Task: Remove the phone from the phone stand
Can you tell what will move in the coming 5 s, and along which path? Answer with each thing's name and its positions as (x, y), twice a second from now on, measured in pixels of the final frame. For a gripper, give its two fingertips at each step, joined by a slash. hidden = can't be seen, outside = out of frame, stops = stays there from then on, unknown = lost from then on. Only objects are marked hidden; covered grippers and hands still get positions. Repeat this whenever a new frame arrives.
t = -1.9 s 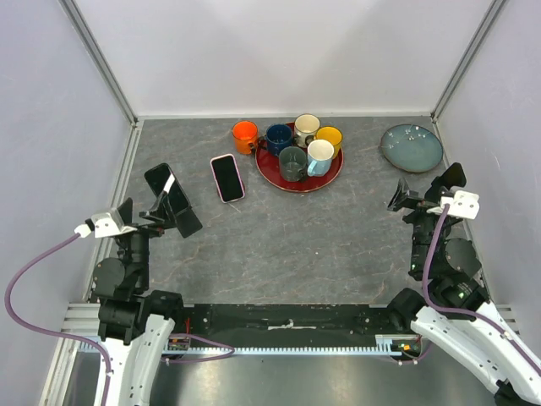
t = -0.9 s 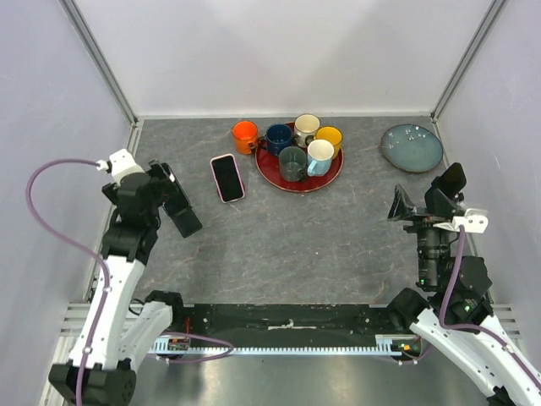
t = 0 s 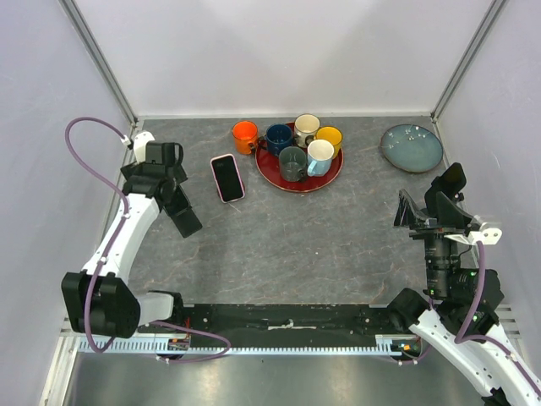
black phone: (167, 189) (167, 189) (167, 189) (167, 189) (167, 189) (167, 189) (167, 189) (166, 184) (177, 183) (211, 199) (244, 212)
robot's left gripper: (144, 189)/(171, 175) (143, 189)/(170, 174) (149, 181)/(175, 166) (147, 183)/(173, 169) (147, 190)/(172, 175) (151, 191)/(173, 177) (152, 191)/(173, 178) (147, 184)/(169, 171) (161, 174)/(185, 164) (192, 187)/(215, 180) (237, 207)/(259, 202)
robot's right gripper: (401, 189)/(435, 190) (401, 189)/(435, 190) (401, 190)/(435, 190) (401, 190)/(436, 190) (401, 190)/(436, 190) (402, 191)/(436, 191) (402, 191)/(436, 191) (401, 191)/(435, 191) (368, 192)/(401, 183) (303, 202)/(328, 189) (269, 233)/(284, 221)

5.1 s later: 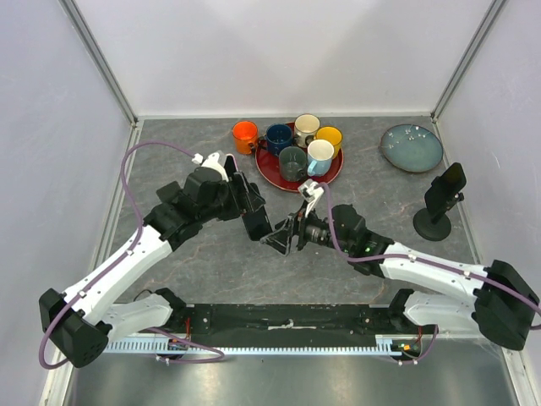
black phone: (253, 214) (256, 215) (262, 217) (309, 226) (332, 218) (336, 218) stops
robot's left gripper: (242, 206)/(263, 201) (246, 209)/(267, 203) (246, 208)/(268, 203) (192, 187)/(220, 180) (164, 191)/(196, 186) (167, 196)/(198, 192) (165, 196)/(197, 192) (169, 196)/(201, 193) (183, 197)/(214, 195) (206, 190)/(235, 188) (208, 182)/(235, 176)
robot's right gripper: (261, 240)/(275, 227) (260, 238)/(263, 235) (269, 235)/(270, 234) (314, 243)/(316, 243) (334, 233)/(336, 234) (335, 232)/(336, 233) (333, 226)/(342, 234) (338, 224)/(357, 234) (350, 216)/(372, 224) (347, 206)/(373, 209) (340, 219)/(366, 217)

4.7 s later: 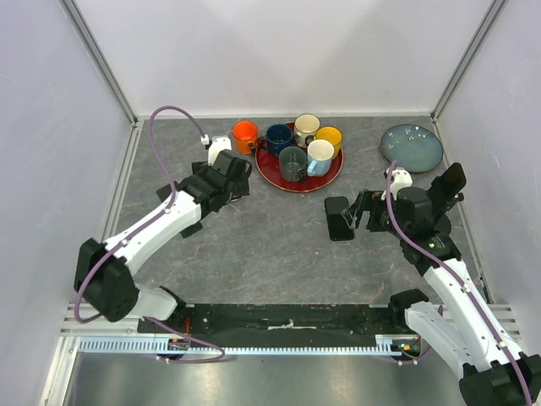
phone in pink case: (227, 178) (227, 178) (227, 178) (227, 178) (227, 178) (227, 178) (228, 177) (228, 177) (240, 178) (262, 193) (281, 212)
robot's left gripper: (208, 187)/(237, 184) (210, 175)/(236, 168) (210, 171)/(236, 163) (210, 168)/(236, 160) (211, 170)/(236, 163) (213, 171)/(236, 164) (214, 172)/(235, 165) (214, 170)/(236, 163) (219, 163)/(242, 157) (252, 188)/(273, 184) (272, 200)/(292, 197)
robot's right gripper: (343, 212)/(369, 212) (339, 219)/(365, 217) (338, 220)/(364, 218) (338, 220)/(364, 218) (338, 220)/(363, 218) (337, 220)/(363, 218) (337, 220)/(363, 218) (337, 221)/(362, 218) (329, 223)/(353, 219) (311, 224)/(328, 215) (286, 239)/(302, 228)

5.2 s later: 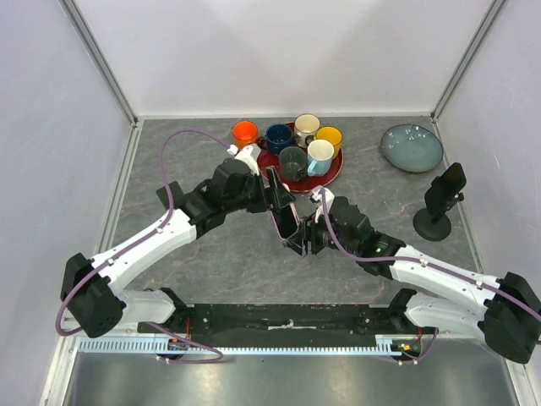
phone in pink case: (283, 214) (282, 215) (284, 217) (304, 222) (306, 226) (307, 225) (309, 226) stops
robot's left gripper: (273, 201)/(293, 198) (273, 203)/(293, 200) (248, 193)/(273, 190) (182, 176)/(211, 170) (172, 194)/(202, 189) (164, 195)/(193, 189) (165, 194)/(194, 188) (165, 194)/(194, 188) (162, 203)/(190, 197) (160, 218)/(188, 212) (165, 221)/(192, 218)
robot's right gripper: (283, 242)/(294, 235) (288, 236)/(290, 235) (290, 238)/(292, 237) (307, 243)/(310, 242) (309, 244)/(311, 245) (306, 241)/(309, 242) (309, 238)/(319, 240) (310, 236)/(332, 239) (322, 197)/(349, 195) (391, 166)/(427, 172) (446, 159)/(480, 178)

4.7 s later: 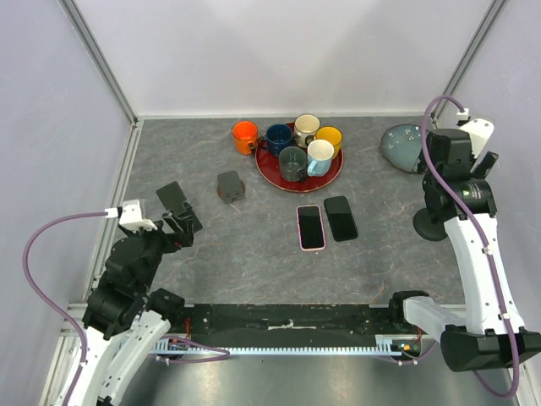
black round-base phone stand: (437, 211) (437, 211) (437, 211) (433, 213) (428, 216) (393, 193) (310, 212) (259, 226) (248, 230) stops
black phone: hidden hidden (445, 187) (441, 189) (433, 193) (397, 169) (308, 192) (251, 211) (237, 218) stops
robot's left gripper: (163, 220)/(190, 216) (165, 221)/(192, 220) (166, 222)/(192, 221) (166, 222)/(193, 221) (166, 222)/(193, 221) (164, 221)/(192, 219) (163, 221)/(191, 218) (164, 221)/(192, 217) (174, 219)/(201, 218) (197, 220)/(222, 222) (209, 207)/(233, 211)
robot's right gripper: (432, 162)/(468, 177) (443, 174)/(473, 193) (439, 177)/(459, 186) (444, 181)/(448, 182) (430, 182)/(435, 184) (399, 164)/(404, 164) (307, 176)/(310, 174) (242, 212)/(245, 209) (233, 213)/(239, 205) (233, 211)/(248, 192) (274, 192)/(299, 174)

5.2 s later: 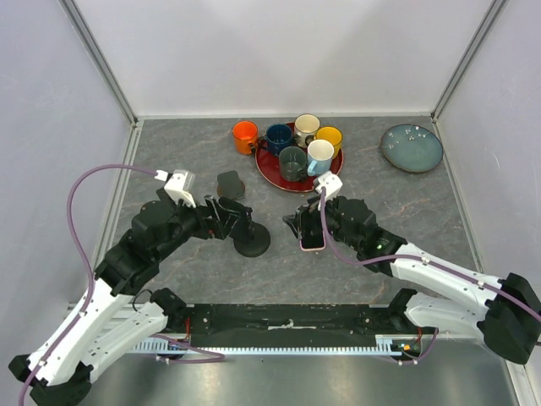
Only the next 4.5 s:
robot's left gripper: (215, 209)/(239, 213) (223, 211)/(253, 215) (221, 216)/(248, 216) (223, 214)/(246, 213) (226, 214)/(245, 213) (227, 213)/(246, 213) (224, 212)/(249, 211) (226, 208)/(252, 206) (232, 209)/(253, 208) (234, 212)/(248, 212)
robot's right gripper: (283, 217)/(306, 201) (275, 233)/(293, 214) (267, 242)/(282, 223) (266, 243)/(280, 224) (255, 243)/(265, 223) (243, 237)/(247, 225) (248, 227)/(249, 226) (253, 230)/(255, 228) stops

